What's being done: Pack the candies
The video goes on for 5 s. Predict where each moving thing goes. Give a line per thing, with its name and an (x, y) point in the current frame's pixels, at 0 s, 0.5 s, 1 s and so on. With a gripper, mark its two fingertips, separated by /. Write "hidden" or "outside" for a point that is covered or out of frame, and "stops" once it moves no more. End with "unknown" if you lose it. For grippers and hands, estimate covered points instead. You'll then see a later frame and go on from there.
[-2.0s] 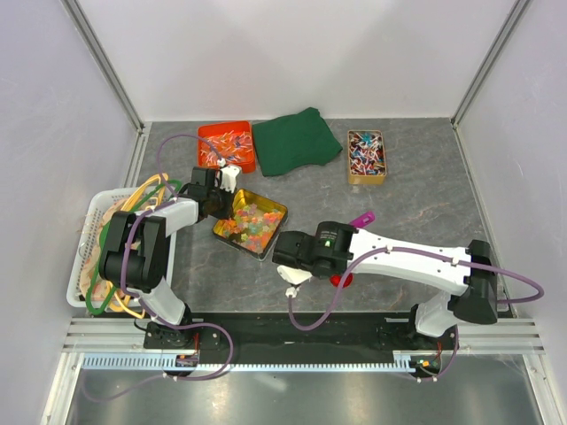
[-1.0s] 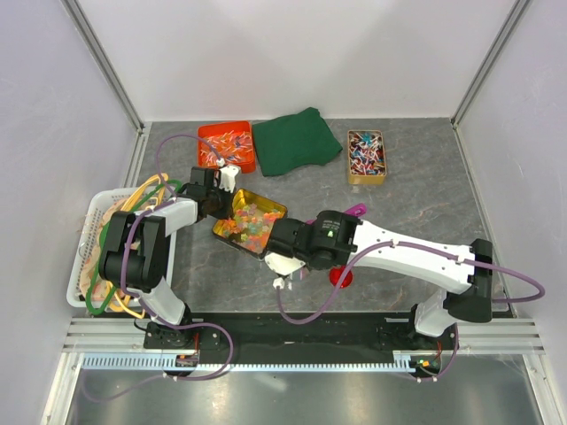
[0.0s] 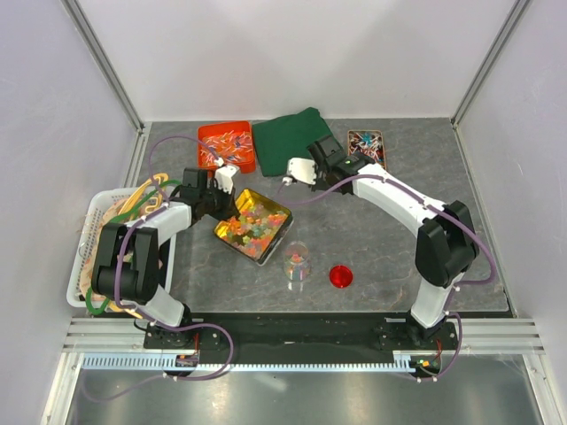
gold candy tin: (253, 226) (252, 226) (251, 224) (250, 222) (249, 221) (248, 220) (244, 220) (240, 219) (235, 215) stops
purple plastic scoop: hidden (330, 198) (325, 209) (320, 217) (318, 215) (317, 207) (323, 184) (309, 180) (276, 191) (260, 194) (254, 198)
robot's left gripper: (238, 212)/(238, 212) (237, 209)/(237, 209) (237, 209)/(237, 209) (237, 208)/(237, 208) (237, 207)/(237, 207) (236, 207)/(236, 207) (232, 210)/(232, 210) (217, 206)/(217, 206) (214, 205)/(214, 205) stops
robot's right gripper: (338, 183)/(339, 177) (336, 211)/(336, 204) (327, 220)/(326, 214) (324, 222)/(323, 215) (317, 219)/(316, 213) (322, 211)/(322, 204) (340, 187)/(340, 180) (306, 179)/(303, 172) (287, 187)/(283, 182) (275, 190)/(270, 185) (270, 193)/(265, 189)

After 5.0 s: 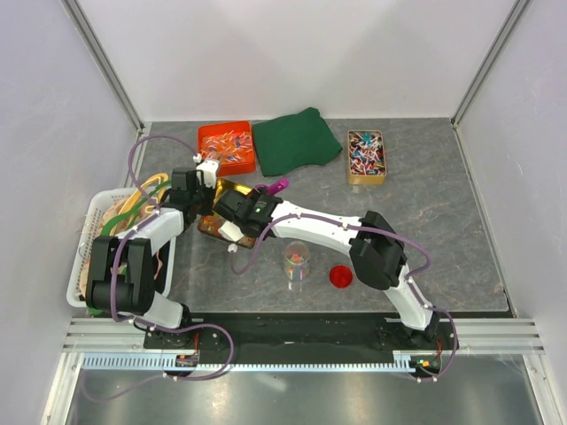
purple plastic scoop: (253, 198) (253, 203) (253, 208) hidden hidden hidden hidden (251, 215) (258, 210) (270, 205) (290, 206)
robot's right gripper: (270, 193)/(265, 189) (271, 204)/(266, 199) (266, 214)/(261, 208) (259, 226)/(255, 220) (250, 231)/(248, 225) (242, 234)/(241, 228) (241, 238)/(240, 232) (252, 224)/(253, 218) (259, 220)/(261, 214) (274, 205)/(276, 199) (294, 208)/(295, 202)

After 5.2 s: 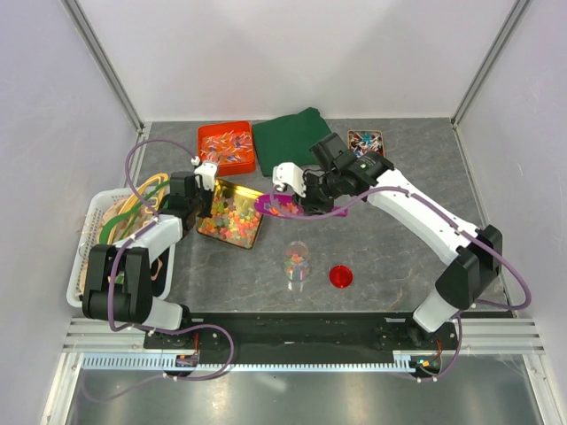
purple plastic scoop: (299, 207) (334, 224) (344, 235) (341, 236) (335, 238) (332, 238) (330, 237) (329, 237) (328, 235) (333, 220) (287, 191)
robot's right gripper: (305, 212)/(306, 206) (341, 227)/(340, 220) (351, 239)/(349, 232) (347, 239)/(345, 232) (346, 237)/(344, 230) (345, 235)/(342, 228) (343, 234)/(340, 227) (343, 232)/(339, 225) (339, 228)/(336, 221) (338, 219)/(335, 212) (293, 191)/(290, 185)

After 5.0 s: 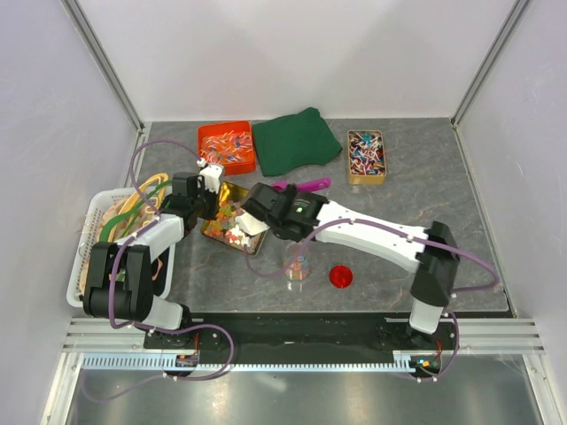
purple plastic scoop: (289, 191) (264, 191) (263, 203) (264, 214) (259, 221) (254, 226) (249, 229) (250, 225) (265, 208) (259, 210) (254, 218)
robot's right gripper: (296, 192)/(293, 186) (272, 190)/(268, 185) (271, 203)/(267, 199) (274, 215)/(270, 210) (269, 221)/(265, 216) (263, 230)/(259, 225) (255, 233)/(253, 227) (261, 226)/(259, 221) (277, 206)/(274, 200) (270, 209)/(266, 205) (257, 222)/(253, 217)

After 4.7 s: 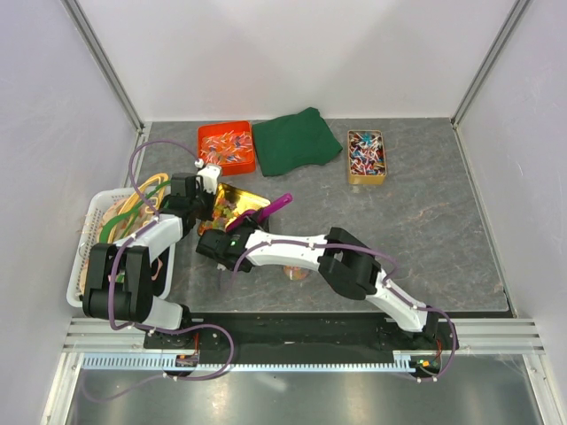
purple plastic scoop: (257, 214) (252, 220) (246, 227) (244, 227) hidden hidden (274, 207) (301, 210) (334, 224) hidden hidden
robot's right gripper: (266, 214)/(262, 210) (256, 223)/(253, 218) (255, 229)/(252, 224) (252, 230)/(251, 223) (255, 223)/(254, 217) (268, 216)/(267, 210) (282, 211)/(283, 205) (309, 210)/(308, 203) (350, 222)/(349, 215) (361, 229)/(359, 222) (353, 230)/(350, 223)

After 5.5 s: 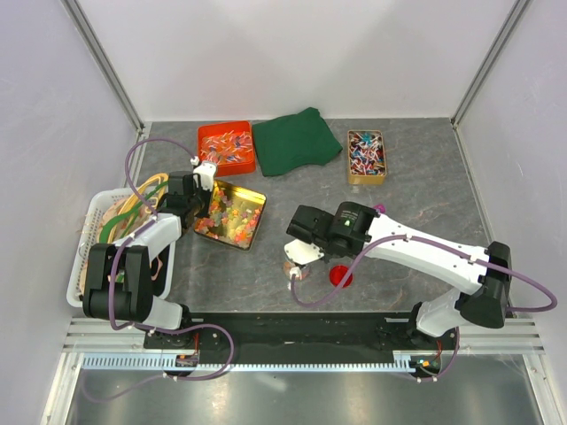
purple plastic scoop: (344, 233) (342, 226) (338, 221) (335, 220) (333, 221) hidden (296, 190) (286, 181) (282, 176) (277, 178) (276, 178)
robot's left gripper: (208, 203)/(208, 203) (207, 203)/(207, 203) (207, 203)/(207, 203) (208, 203)/(208, 203) (214, 206)/(214, 206) (214, 209)/(221, 211) (205, 182)/(227, 193) (231, 160)/(248, 176) (244, 168)/(255, 180) (254, 175)/(254, 175) (255, 176)/(255, 176)
robot's right gripper: (349, 228)/(346, 222) (346, 226)/(342, 219) (342, 224)/(337, 218) (339, 221)/(334, 215) (332, 219)/(329, 212) (323, 211)/(321, 204) (311, 188)/(311, 181) (299, 185)/(300, 178) (297, 183)/(298, 176) (291, 187)/(293, 180) (292, 187)/(294, 180)

